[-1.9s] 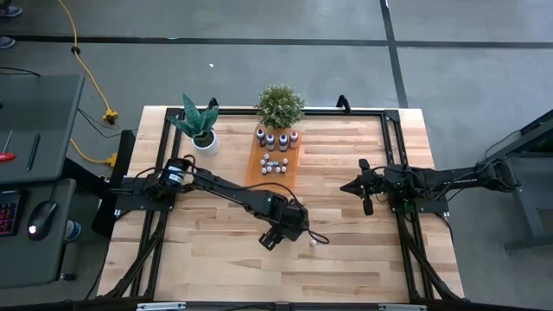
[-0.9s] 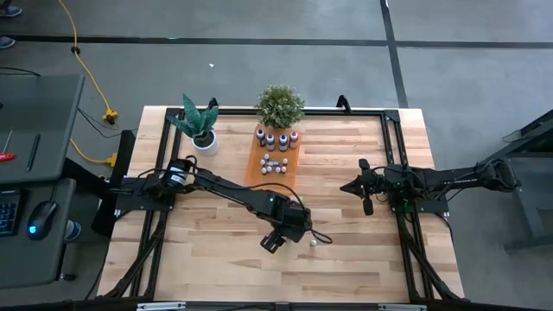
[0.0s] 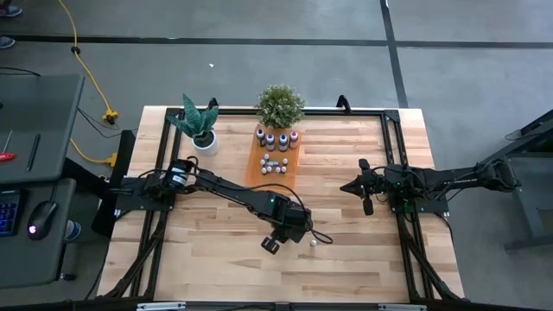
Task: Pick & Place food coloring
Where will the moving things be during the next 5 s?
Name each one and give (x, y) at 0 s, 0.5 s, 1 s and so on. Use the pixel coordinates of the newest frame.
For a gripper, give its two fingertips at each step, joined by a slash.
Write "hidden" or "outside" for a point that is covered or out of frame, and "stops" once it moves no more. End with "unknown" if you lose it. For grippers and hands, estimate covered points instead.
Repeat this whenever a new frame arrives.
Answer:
robot's left gripper: (291, 234)/(288, 239) (290, 235)/(289, 237) (296, 230)/(294, 232) (282, 210)/(282, 212) (287, 185)/(287, 187) (277, 174)/(277, 175) (271, 171)/(272, 173) (274, 171)/(275, 172) stops

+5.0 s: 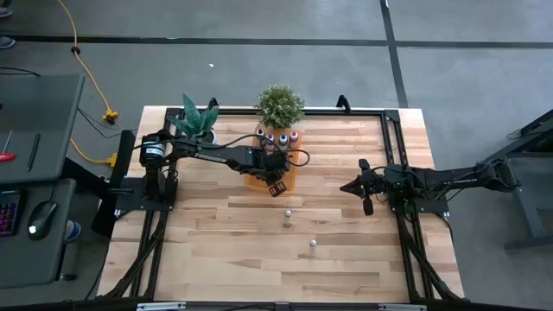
robot's left gripper: (276, 172)/(277, 176) (278, 174)/(280, 178) (278, 171)/(281, 179) (286, 168)/(289, 178) (290, 171)/(291, 183) (289, 208)/(284, 219) (303, 220)/(298, 232) (311, 232)/(306, 243) (315, 237)/(309, 247) stops

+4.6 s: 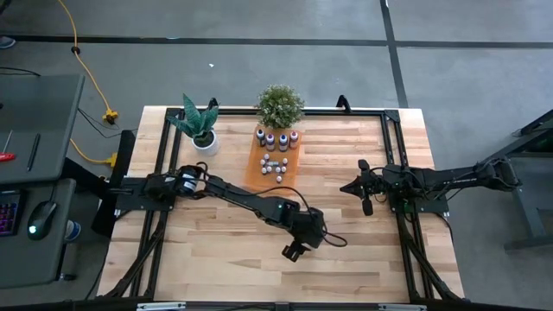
robot's left gripper: (317, 237)/(310, 250) (318, 238)/(311, 250) (316, 240)/(313, 246) (315, 243)/(314, 246) (313, 222)/(313, 225) (299, 210)/(299, 212) (280, 194)/(280, 197) (257, 178)/(258, 180) (262, 165)/(263, 167) (271, 168)/(273, 169) (271, 169)/(273, 171)

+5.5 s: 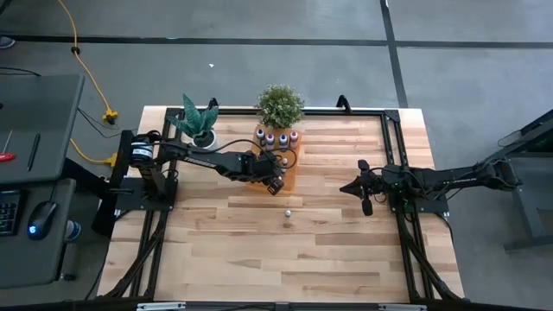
robot's left gripper: (271, 171)/(273, 172) (270, 170)/(273, 173) (271, 171)/(273, 173) (271, 170)/(275, 175) (274, 166)/(280, 173) (277, 179)/(278, 189) (269, 204)/(265, 214) (276, 205)/(273, 217) (288, 206)/(285, 221) stops

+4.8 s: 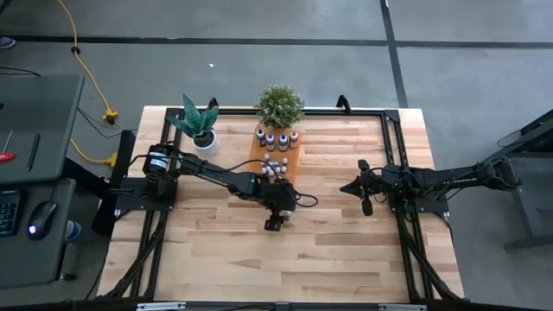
robot's left gripper: (290, 205)/(288, 220) (291, 207)/(288, 218) (289, 211)/(289, 215) (289, 212)/(289, 214) (267, 207)/(267, 209) (257, 185)/(258, 187) (256, 172)/(257, 173) (261, 173)/(263, 175) (265, 173)/(267, 174) (266, 173)/(270, 177) (265, 170)/(271, 176)

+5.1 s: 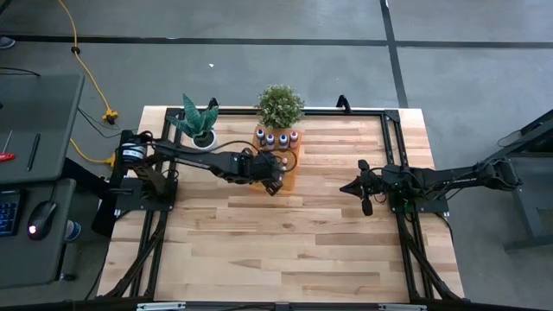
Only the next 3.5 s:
robot's left gripper: (268, 166)/(274, 172) (282, 166)/(286, 174) (258, 189)/(258, 197) (235, 187)/(234, 194) (226, 192)/(223, 200) (222, 180)/(221, 187) stops

